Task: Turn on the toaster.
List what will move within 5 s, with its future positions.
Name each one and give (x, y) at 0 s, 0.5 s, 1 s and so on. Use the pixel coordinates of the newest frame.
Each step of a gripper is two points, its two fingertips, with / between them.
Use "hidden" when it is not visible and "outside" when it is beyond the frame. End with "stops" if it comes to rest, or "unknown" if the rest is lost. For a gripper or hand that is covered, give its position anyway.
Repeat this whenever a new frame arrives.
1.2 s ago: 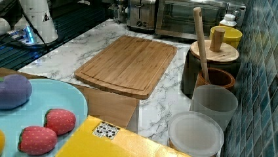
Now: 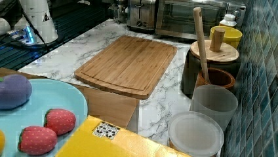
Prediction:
black toaster lever: (139, 6) (139, 6) (139, 6) (139, 6) (139, 6) (139, 6) (139, 7) (139, 9) (139, 11) stops
robot gripper: outside outside outside outside outside (137, 3)/(139, 4) (137, 6)/(139, 6) (137, 8)/(139, 8) (137, 10)/(139, 10) stops

